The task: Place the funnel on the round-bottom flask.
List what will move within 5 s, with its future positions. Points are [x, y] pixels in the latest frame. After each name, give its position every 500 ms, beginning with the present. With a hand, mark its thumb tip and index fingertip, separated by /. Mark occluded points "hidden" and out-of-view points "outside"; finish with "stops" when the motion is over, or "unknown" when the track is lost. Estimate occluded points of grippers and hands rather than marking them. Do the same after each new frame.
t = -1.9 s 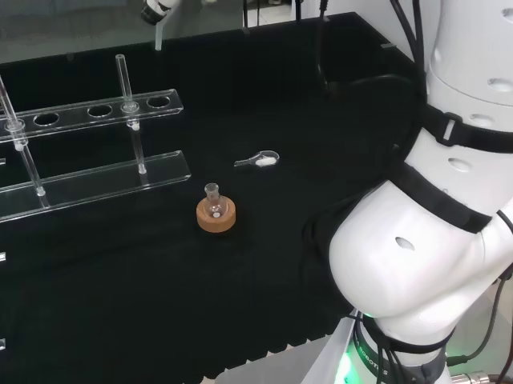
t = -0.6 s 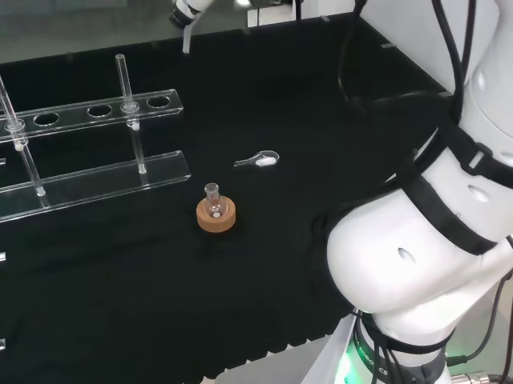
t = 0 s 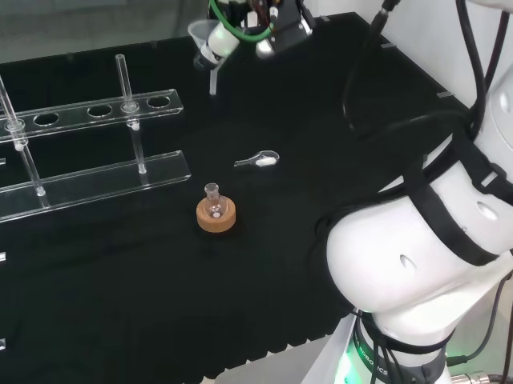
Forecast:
translucent plastic funnel: [210, 50] [216, 93] [214, 109] [211, 126] [209, 139] [206, 140] [206, 141] [209, 145] [210, 148] [212, 144] [214, 140]
white five-fingered robot hand: [200, 63]/[214, 42] [206, 106]/[219, 85] [203, 123]/[216, 102] [201, 140]/[213, 119] [198, 153]/[210, 132] [195, 153]/[207, 133] [196, 154]/[208, 134] [198, 158]/[210, 137] [200, 161]/[212, 140] [201, 157]/[214, 136] [203, 153]/[216, 132]

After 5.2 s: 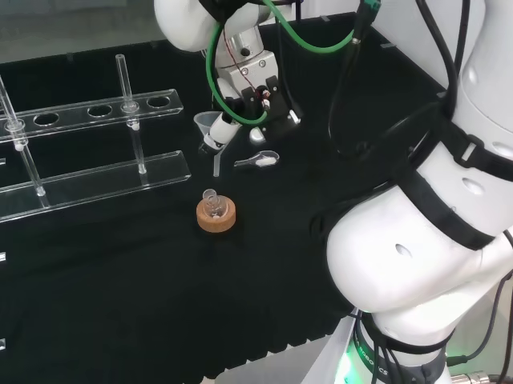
translucent plastic funnel: [215, 138] [213, 142] [206, 149] [201, 156] [205, 157] [206, 159] [211, 158] [214, 157] [215, 161] [216, 169] [216, 171]
white five-fingered robot hand: [204, 151]/[216, 130] [203, 154]/[215, 134] [197, 161]/[209, 141] [192, 168]/[204, 148] [196, 169]/[208, 149] [197, 170]/[209, 150] [202, 170]/[214, 150] [204, 169]/[216, 149] [204, 173]/[217, 153] [204, 181]/[217, 161] [204, 182]/[218, 163]

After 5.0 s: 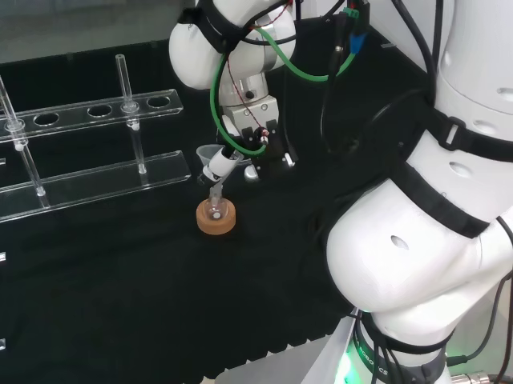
translucent plastic funnel: [216, 171] [216, 174] [214, 176] [211, 177] [211, 179] [208, 182] stops
small round-bottom glass flask: [216, 205] [216, 206] [214, 207] [213, 208] [212, 210] [210, 214] stops
cork ring stand: [216, 216] [216, 218] [214, 219] [213, 220] [212, 222] [211, 226] stops
white five-fingered robot hand: [204, 182]/[218, 163] [203, 185]/[217, 166] [200, 187]/[216, 168] [197, 188]/[212, 169] [196, 190]/[212, 171] [194, 193]/[209, 174] [193, 197]/[208, 176] [193, 199]/[208, 177] [196, 200]/[210, 177] [193, 203]/[206, 164] [189, 205]/[201, 147]

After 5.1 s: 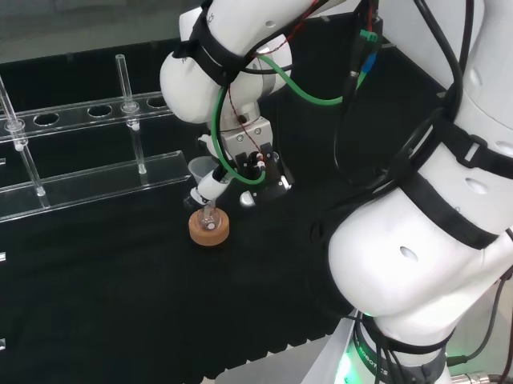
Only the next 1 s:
white five-fingered robot hand: [188, 206]/[200, 144] [177, 190]/[196, 132] [172, 174]/[195, 118]

